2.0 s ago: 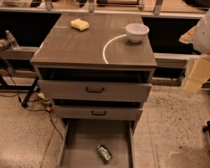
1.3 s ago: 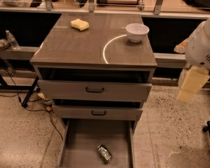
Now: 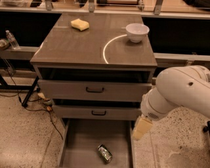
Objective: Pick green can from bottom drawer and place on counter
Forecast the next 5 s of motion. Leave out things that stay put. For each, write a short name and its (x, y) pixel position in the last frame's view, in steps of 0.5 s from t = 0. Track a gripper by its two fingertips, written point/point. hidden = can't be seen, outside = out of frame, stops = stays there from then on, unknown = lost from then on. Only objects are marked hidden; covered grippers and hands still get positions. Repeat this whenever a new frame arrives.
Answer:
robot gripper with yellow fingers: (135, 139)/(143, 97) (132, 141)/(142, 101) (123, 145)/(134, 110) (111, 151)/(121, 122) (100, 154)/(111, 128) (99, 154)/(111, 128) (98, 154)/(110, 130) (97, 153)/(110, 132) (97, 153)/(110, 134) (93, 160)/(106, 142) (89, 164)/(102, 146)

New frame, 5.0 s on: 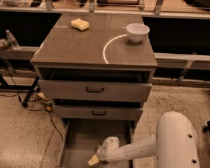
green can: (105, 154) (105, 154) (105, 154) (105, 154) (104, 155) (102, 153) (101, 148) (101, 143) (102, 143) (107, 138) (112, 130)
robot gripper with yellow fingers: (89, 164)/(102, 146) (87, 163)/(101, 146) (86, 161)/(103, 145) (92, 158)/(106, 148) (97, 157)/(107, 150) (95, 154)/(105, 148) (93, 149)/(102, 142) (93, 143)/(102, 136) (94, 143)/(103, 136) (99, 139)/(108, 129) (103, 132)/(112, 119)

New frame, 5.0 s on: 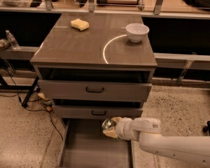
green can: (112, 130) (110, 128) (108, 118) (103, 100) (103, 91) (102, 75) (101, 53) (100, 38) (101, 34) (101, 38) (103, 40)
robot gripper with yellow fingers: (103, 132)/(112, 119) (102, 130)/(110, 117) (99, 121)/(107, 108) (95, 103)/(103, 88) (94, 94)/(103, 79) (92, 78)/(103, 63) (91, 55)/(104, 40) (91, 39)/(105, 25) (92, 33)/(106, 22) (93, 35)/(107, 26) (95, 38)/(109, 30)

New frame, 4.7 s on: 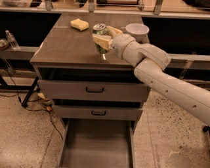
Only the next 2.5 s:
green can: (101, 39) (104, 41) (107, 43) (110, 42) stops
robot gripper with yellow fingers: (93, 36)/(107, 28) (96, 39)/(111, 31) (100, 41)/(114, 35) (102, 48)/(125, 37) (109, 45)/(147, 23) (118, 39)/(161, 10)

